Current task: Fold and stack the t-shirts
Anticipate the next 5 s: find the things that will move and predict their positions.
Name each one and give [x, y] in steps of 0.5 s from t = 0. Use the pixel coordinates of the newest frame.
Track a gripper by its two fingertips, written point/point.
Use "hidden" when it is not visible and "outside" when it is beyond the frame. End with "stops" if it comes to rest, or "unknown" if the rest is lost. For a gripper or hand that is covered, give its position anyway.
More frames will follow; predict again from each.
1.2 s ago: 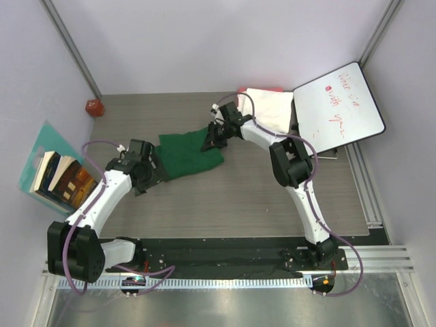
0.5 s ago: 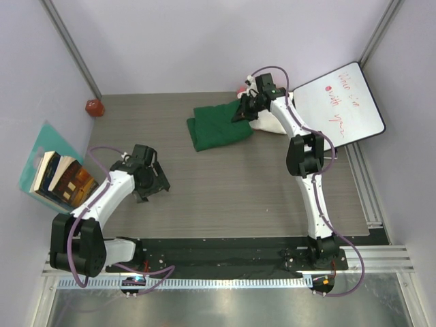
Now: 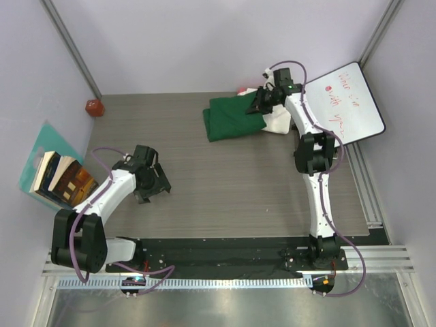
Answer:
folded green t-shirt: [234, 117] [246, 108] [264, 96] [275, 95] [271, 105] [271, 103] [272, 103] [274, 104] stops
robot's left gripper: [150, 200]/[168, 191] [151, 200]/[168, 191] [152, 201]/[169, 192] [153, 200]/[169, 192] [154, 201]/[169, 193] [157, 201]/[171, 194] [157, 201]/[172, 194] [158, 201]/[172, 194] [158, 201]/[173, 194] [159, 201]/[174, 194] [159, 194]/[175, 186]
robot's right gripper: [248, 113]/[249, 113] [259, 104]/[260, 105] [280, 85]/[282, 86] [284, 101]/[285, 101] [281, 105]/[282, 107] [281, 102]/[285, 105] [283, 99]/[290, 103] [293, 81]/[304, 87] [289, 73]/[299, 79] [267, 98]/[275, 103] [242, 102]/[254, 104]

